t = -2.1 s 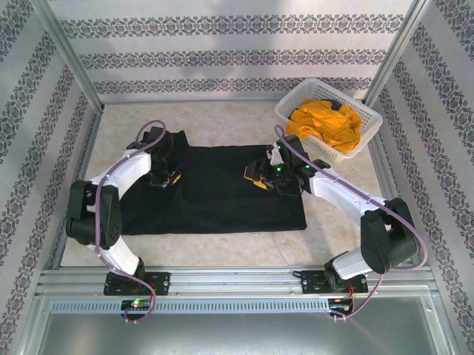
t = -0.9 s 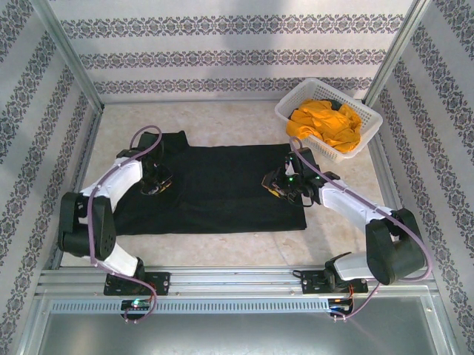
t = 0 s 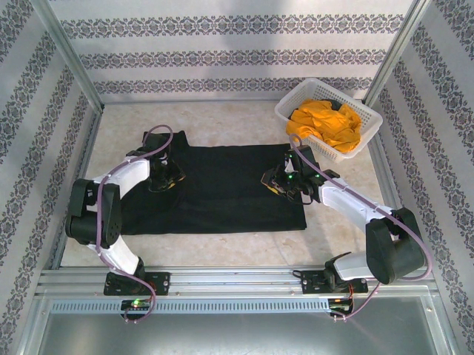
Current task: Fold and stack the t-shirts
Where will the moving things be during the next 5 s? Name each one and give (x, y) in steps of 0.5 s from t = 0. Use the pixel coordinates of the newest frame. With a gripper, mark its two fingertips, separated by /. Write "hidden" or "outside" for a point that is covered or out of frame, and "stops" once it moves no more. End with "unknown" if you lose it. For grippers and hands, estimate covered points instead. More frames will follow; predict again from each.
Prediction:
black t-shirt: (205, 189) (205, 189) (205, 189) (205, 189) (204, 187) (203, 185) (201, 198) (200, 206) stops
robot's left gripper: (175, 183)/(181, 178) (182, 187)/(186, 185) (188, 186)/(188, 186) (190, 188)/(193, 188) (166, 186)/(170, 184) (142, 200)/(145, 197) (140, 213)/(143, 210) (131, 214)/(137, 206) (129, 149)/(137, 140) (138, 149)/(144, 143) (144, 146)/(147, 144)
robot's right gripper: (263, 181)/(269, 186) (263, 181)/(269, 186) (263, 182)/(268, 186) (263, 182)/(268, 186) (272, 195)/(276, 199) (278, 200)/(283, 203) (277, 211)/(283, 213) (275, 216)/(285, 220) (276, 166)/(285, 170) (291, 144)/(300, 150) (304, 135)/(313, 141)

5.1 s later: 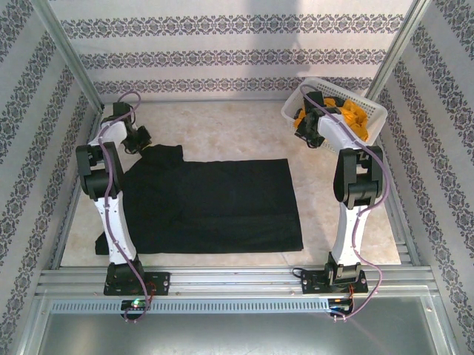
black t-shirt: (200, 206) (200, 206) (200, 203) (200, 203) (200, 204) (200, 209) (201, 219) stops
robot's left gripper: (147, 145)/(148, 145) (153, 141)/(153, 141) (154, 132)/(154, 132) (155, 130)/(155, 130) (153, 135)/(153, 135) (140, 158)/(140, 158) (121, 195)/(121, 195) (115, 205)/(115, 205) (116, 218)/(116, 217) (122, 231)/(122, 231) (121, 231)/(121, 231)
robot's right gripper: (303, 136)/(312, 142) (282, 152)/(292, 159) (282, 155)/(290, 162) (286, 161)/(287, 161) (286, 157)/(286, 158) (289, 165)/(289, 166) (294, 186)/(295, 186) (292, 201)/(292, 202) (293, 205)/(293, 205) (294, 210)/(294, 210) (293, 207)/(299, 209)

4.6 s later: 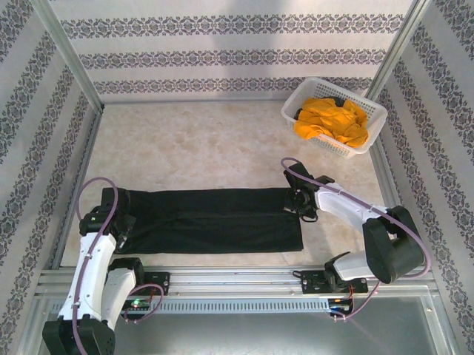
black t-shirt: (203, 221) (203, 221) (203, 221) (203, 221) (205, 219) (218, 197) (221, 192) (220, 191) stops
robot's left gripper: (121, 232)/(121, 232) (122, 233)/(122, 233) (128, 240)/(128, 240) (125, 228)/(131, 219) (141, 205)/(145, 200) (164, 185)/(168, 178) (136, 170)/(141, 164) (136, 180)/(137, 179) (139, 163)/(146, 158) (174, 179)/(181, 176) (170, 184)/(179, 181)
robot's right gripper: (294, 210)/(294, 210) (293, 205)/(299, 208) (288, 200)/(296, 202) (277, 203)/(282, 205) (271, 199)/(275, 201) (286, 177)/(289, 180) (274, 168)/(281, 172) (267, 176)/(273, 179) (261, 171)/(269, 175) (241, 163)/(249, 167) (239, 163)/(248, 167)

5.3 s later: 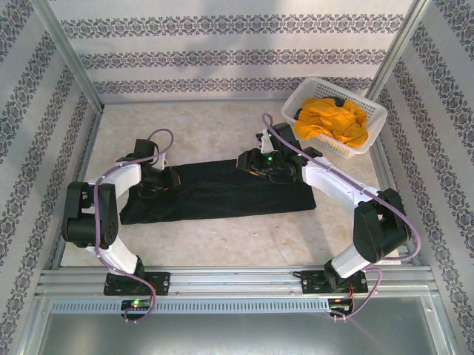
robot's left gripper: (175, 184)/(178, 183) (189, 189)/(189, 189) (197, 207)/(199, 206) (183, 190)/(188, 186) (187, 210)/(189, 209) (185, 209)/(190, 207) (182, 194)/(187, 191) (172, 207)/(179, 202) (144, 205)/(152, 198) (146, 206)/(152, 200) (150, 203)/(151, 203)
robot's right gripper: (238, 165)/(246, 169) (239, 168)/(247, 171) (241, 173)/(249, 177) (243, 178)/(250, 181) (246, 179)/(253, 183) (269, 172)/(274, 175) (295, 174)/(297, 175) (300, 179)/(302, 181) (263, 165)/(271, 169) (253, 169)/(260, 173) (251, 170)/(259, 174)

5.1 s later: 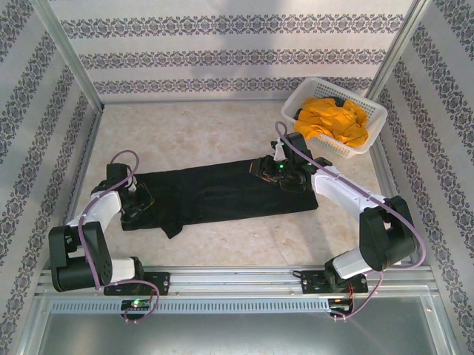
black t-shirt: (218, 193) (219, 192) (220, 192) (220, 192) (220, 192) (221, 191) (229, 185) (249, 177) (256, 177) stops
robot's left gripper: (150, 202)/(151, 202) (148, 193)/(148, 192) (147, 180)/(147, 180) (146, 187)/(148, 186) (145, 193)/(148, 190) (171, 223)/(173, 220) (170, 185)/(171, 182) (212, 136)/(214, 133) (218, 134)/(222, 129) (213, 234)/(223, 228) (229, 251)/(237, 246)
robot's right gripper: (251, 170)/(259, 174) (251, 171)/(259, 174) (252, 170)/(259, 174) (257, 174)/(264, 178) (279, 166)/(285, 170) (284, 171)/(292, 173) (287, 189)/(295, 190) (277, 224)/(285, 226) (271, 211)/(280, 217) (291, 234)/(303, 239) (288, 241)/(297, 243)

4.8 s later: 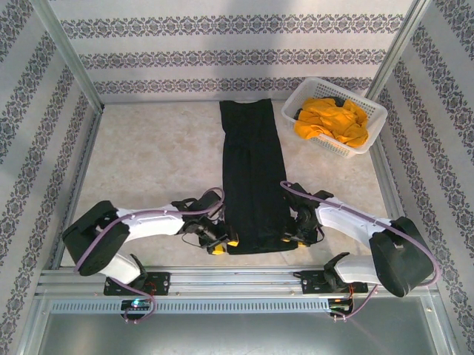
black t-shirt: (256, 177) (256, 177) (252, 175) (252, 153) (252, 149) (252, 149) (252, 149) (252, 147) (251, 135) (247, 130) (243, 155)
robot's left gripper: (225, 251)/(236, 245) (233, 249)/(233, 249) (230, 227)/(230, 227) (221, 169)/(221, 169) (227, 146)/(227, 146) (213, 157)/(221, 148) (219, 191)/(226, 183) (225, 184)/(228, 180) (224, 161)/(224, 161) (215, 170)/(215, 170) (206, 227)/(206, 227)
robot's right gripper: (287, 240)/(298, 243) (288, 242)/(288, 242) (279, 234)/(279, 234) (279, 173)/(279, 173) (279, 153)/(280, 154) (275, 138)/(287, 145) (281, 190)/(293, 198) (276, 189)/(284, 194) (275, 161)/(276, 161) (271, 165)/(272, 166) (272, 228)/(273, 228)

